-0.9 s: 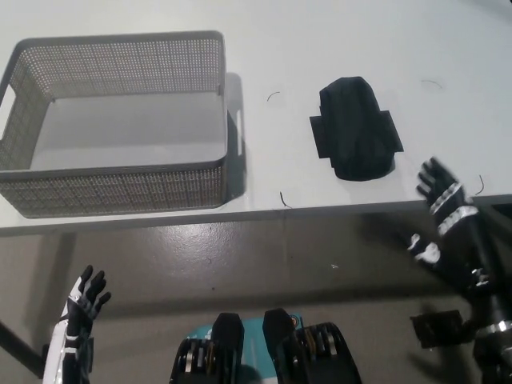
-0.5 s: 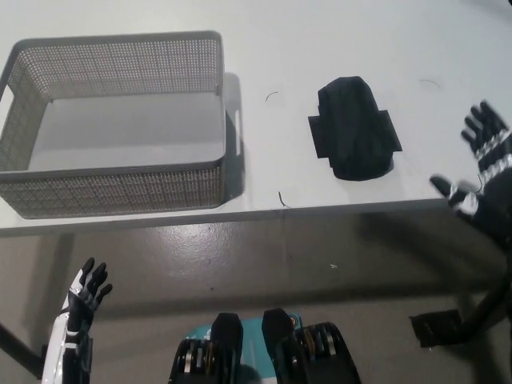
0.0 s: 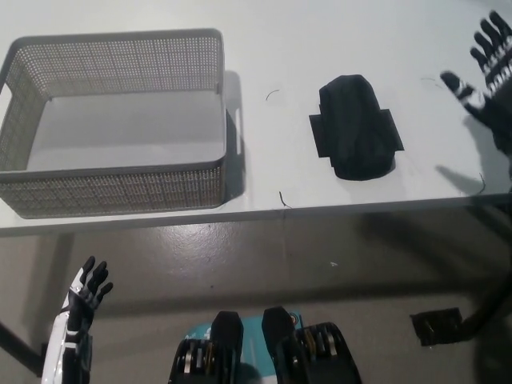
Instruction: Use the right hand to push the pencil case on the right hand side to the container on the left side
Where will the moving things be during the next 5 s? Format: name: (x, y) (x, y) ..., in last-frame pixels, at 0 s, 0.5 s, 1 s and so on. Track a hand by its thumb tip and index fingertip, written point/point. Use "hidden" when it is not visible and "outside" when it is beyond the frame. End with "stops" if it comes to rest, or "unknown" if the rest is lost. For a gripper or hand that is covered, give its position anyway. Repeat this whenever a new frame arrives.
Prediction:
black pencil case: (356, 129) (356, 129) (356, 129) (356, 129) (356, 129) (356, 129) (356, 129) (353, 128) (332, 131) (305, 136) (276, 141)
left robot hand: (92, 258)/(105, 262) (93, 258)/(105, 262) (92, 256)/(105, 261) (89, 255)/(103, 259) (86, 253)/(100, 257) (86, 250)/(101, 254) (83, 247)/(99, 252) (82, 245)/(98, 249) (83, 243)/(98, 246) (83, 239)/(98, 243) (82, 234)/(98, 238)
right robot hand: (443, 75)/(493, 13) (413, 30)/(449, 4) (389, 18)/(423, 0) (372, 35)/(408, 9) (370, 62)/(406, 37) (375, 89)/(410, 69) (370, 99)/(404, 80) (363, 101)/(396, 85) (331, 104)/(362, 86) (294, 110)/(323, 89) (267, 112)/(295, 94)

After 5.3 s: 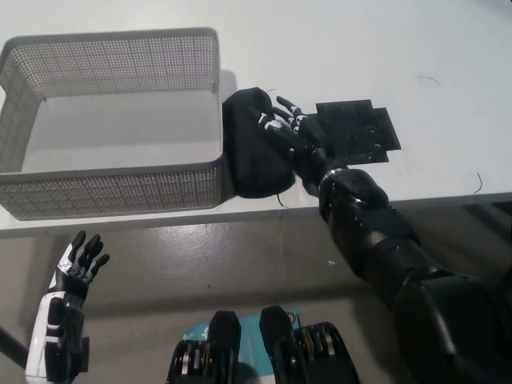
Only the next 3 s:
left robot hand: (82, 232)/(98, 235) (81, 229)/(96, 232) (79, 226)/(95, 230) (79, 225)/(95, 228) (79, 222)/(95, 225) (80, 219)/(96, 223) (80, 213)/(96, 217)
right robot hand: (251, 110)/(278, 98) (246, 107)/(271, 98) (254, 97)/(278, 84) (280, 75)/(309, 48) (317, 55)/(353, 14) (374, 121)/(415, 63) (415, 216)/(465, 137)

